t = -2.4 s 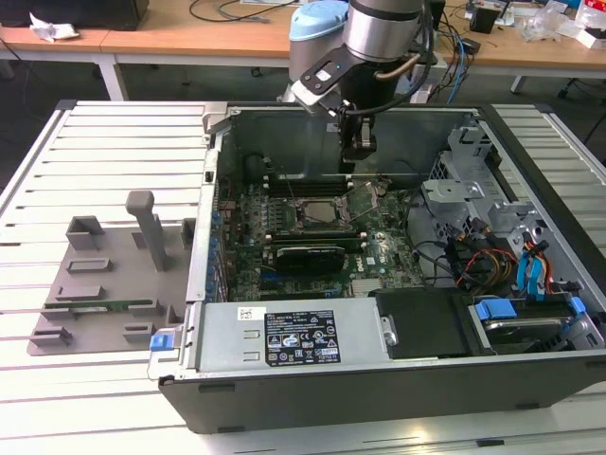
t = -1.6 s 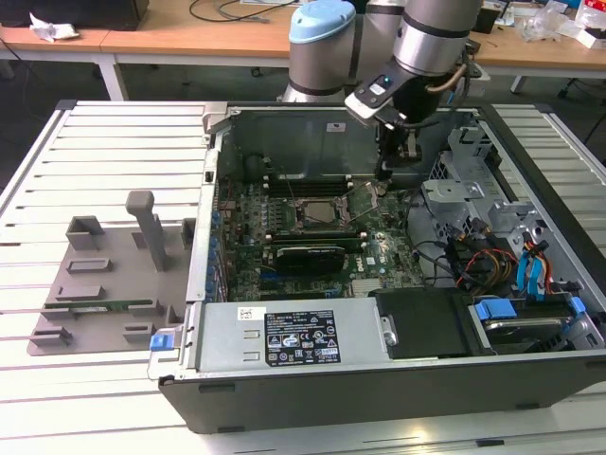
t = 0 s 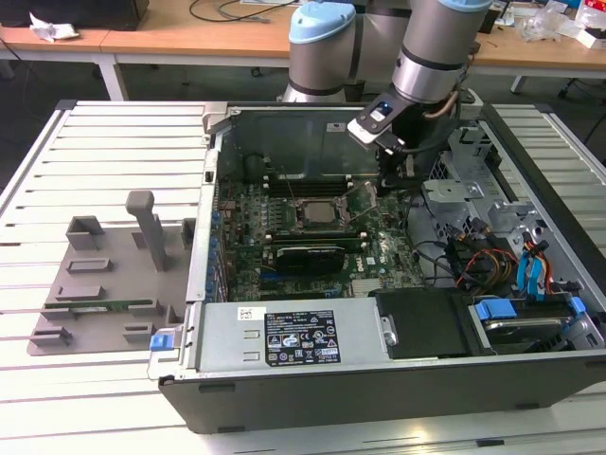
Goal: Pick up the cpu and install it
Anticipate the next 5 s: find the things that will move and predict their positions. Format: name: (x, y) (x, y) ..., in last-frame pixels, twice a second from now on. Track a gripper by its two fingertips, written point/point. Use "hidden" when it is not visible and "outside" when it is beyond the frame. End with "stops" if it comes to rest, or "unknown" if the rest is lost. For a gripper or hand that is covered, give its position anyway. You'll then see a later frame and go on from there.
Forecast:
metal CPU socket load plate: (360, 201) (358, 200) (355, 199) (353, 198) (350, 197) (346, 196) (342, 195) (338, 195) (333, 197) (329, 200) (323, 206)
gripper: (379, 199)/(379, 198) (372, 199)/(372, 198) (370, 199)/(369, 199) (366, 199)/(366, 199) (360, 199)/(360, 199) (353, 199)/(353, 199) (348, 199)/(348, 199) (343, 200)/(343, 200) (340, 203)/(340, 203) (334, 207)/(334, 207) (321, 211)/(321, 210)

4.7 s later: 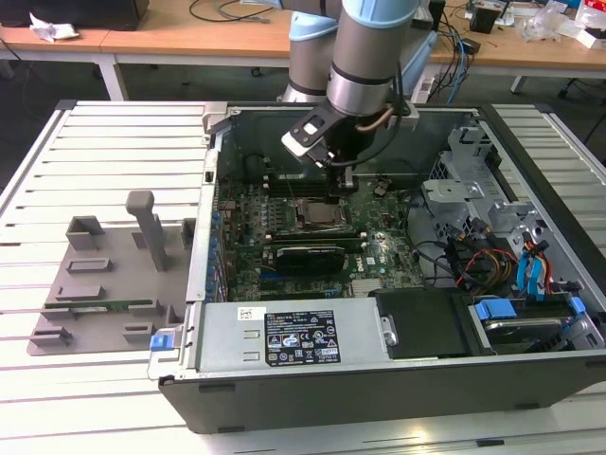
metal CPU socket load plate: (328, 201) (322, 207) (320, 211) stops
gripper: (330, 207)/(330, 207) (315, 213)/(315, 212) (307, 215)/(307, 214) (307, 216)/(307, 216) (314, 214)/(314, 213) (316, 205)/(316, 204) (317, 199)/(317, 198) stops

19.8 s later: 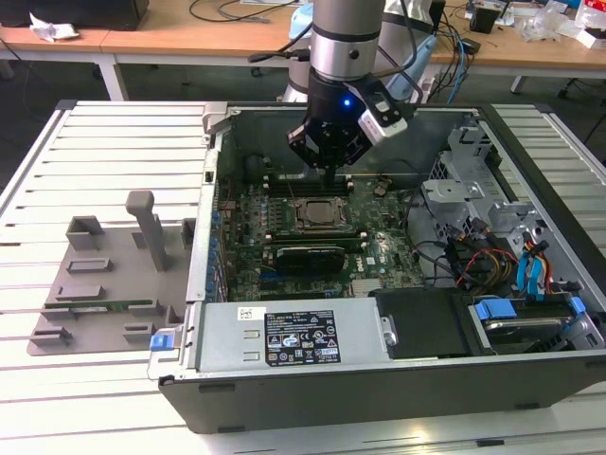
gripper: (327, 191)/(326, 191) (327, 188)/(327, 188) (320, 188)/(320, 188) (312, 188)/(312, 188) (309, 188)/(309, 188) (308, 188)/(307, 188) (306, 188)/(306, 188) (304, 187)/(304, 187) stops

